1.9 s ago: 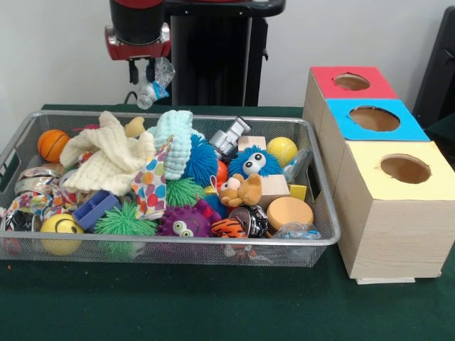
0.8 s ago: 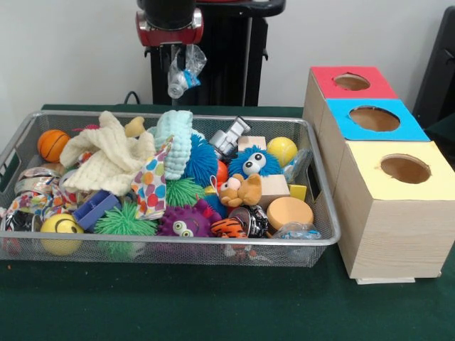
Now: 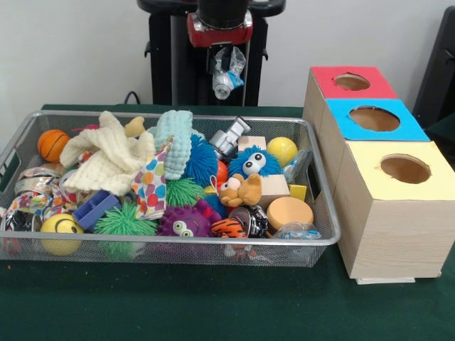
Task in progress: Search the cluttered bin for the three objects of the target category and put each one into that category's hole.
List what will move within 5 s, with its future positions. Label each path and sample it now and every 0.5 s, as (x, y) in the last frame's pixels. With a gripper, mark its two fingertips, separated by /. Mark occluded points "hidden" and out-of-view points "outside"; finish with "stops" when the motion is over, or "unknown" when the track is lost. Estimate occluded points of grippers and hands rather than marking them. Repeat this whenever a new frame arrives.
crushed clear plastic bottle: (228, 73) (244, 72) (262, 73) (281, 76) (296, 78) (307, 76) (310, 76) (273, 87) (240, 88) (251, 78) (274, 64)
wooden sorting box with three holes: (378, 173) (378, 173) (378, 173) (378, 173) (379, 172) (385, 171) (387, 170) (379, 172) stops
gripper: (224, 71)/(220, 71) (239, 68)/(235, 69) (262, 70)/(258, 71) (278, 74)/(274, 75) (295, 74)/(292, 75) (304, 70)/(302, 70) (299, 71)/(297, 71) (245, 85)/(243, 85) (222, 83)/(220, 83) (245, 71)/(243, 71) (276, 47)/(274, 47)

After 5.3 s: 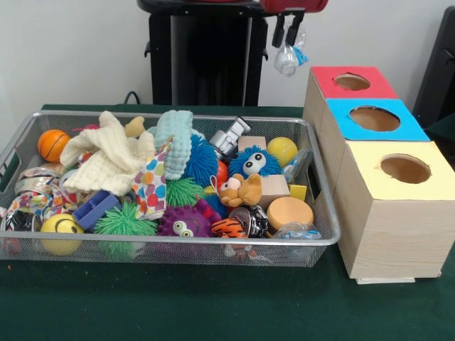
crushed clear plastic bottle: (290, 53) (307, 63) (333, 68) (361, 68) (378, 70) (369, 77) (365, 83) (369, 86) (377, 95) (381, 110) (381, 121)
gripper: (280, 46)/(278, 46) (297, 53)/(295, 54) (323, 65)/(321, 65) (356, 57)/(354, 57) (372, 63)/(370, 63) (359, 70)/(357, 71) (355, 76)/(353, 76) (362, 78)/(360, 78) (372, 87)/(370, 87) (379, 108)/(377, 109) (377, 126)/(375, 126)

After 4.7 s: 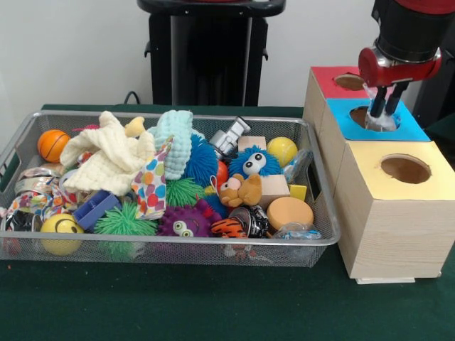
crushed clear plastic bottle: (382, 117) (380, 125) (379, 126) stops
gripper: (379, 116)/(377, 116) (375, 128)/(372, 128) (372, 128)/(370, 128) (373, 127)/(371, 128) (373, 127)/(371, 127) (372, 127)/(370, 127) (372, 131)/(369, 132) stops

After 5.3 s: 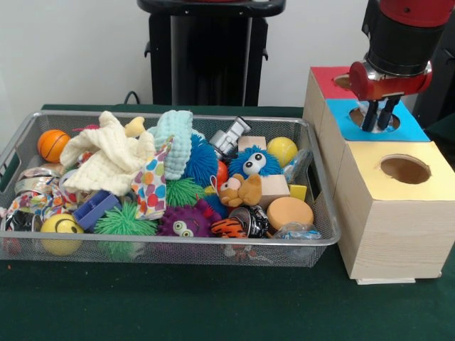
gripper: (372, 131)/(369, 131) (372, 131)/(370, 131) (390, 127)/(368, 131) (389, 127)/(367, 132) (389, 126)/(367, 130) (387, 91)/(363, 94) (389, 49)/(362, 50) (320, 60)/(293, 59) (249, 109)/(223, 107) (270, 118)/(248, 119) (283, 126)/(262, 129)

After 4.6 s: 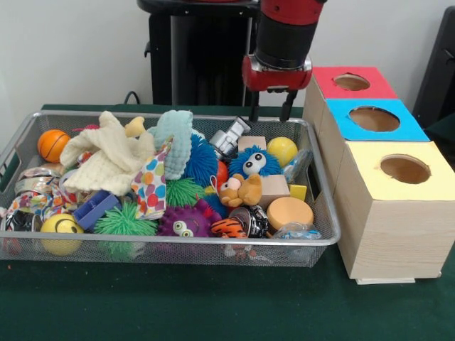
gripper: (276, 120)/(253, 121) (282, 128)/(262, 130) (282, 135)/(262, 138) (283, 142)/(263, 144) (298, 151)/(277, 154) (326, 174)/(303, 178) (336, 215)/(311, 219) (318, 213)/(292, 216) (286, 199)/(258, 201) (319, 203)/(292, 206) (332, 206)/(306, 210)

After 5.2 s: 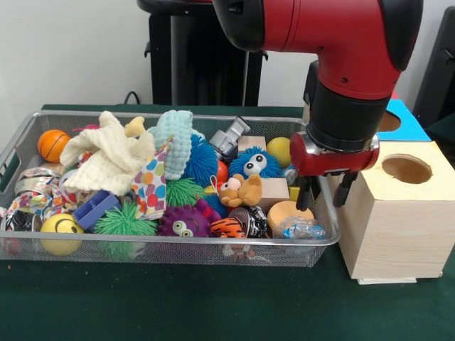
crushed clear plastic bottle: (299, 234) (299, 236) (280, 243) stops
gripper: (331, 207)/(305, 210) (327, 212)/(301, 216) (325, 227)/(299, 231) (327, 228)/(300, 232) (327, 215)/(301, 219) (313, 200)/(284, 202) (270, 201)/(239, 202) (288, 201)/(258, 203) (303, 202)/(275, 205) (292, 214)/(263, 217) (287, 219)/(258, 222)

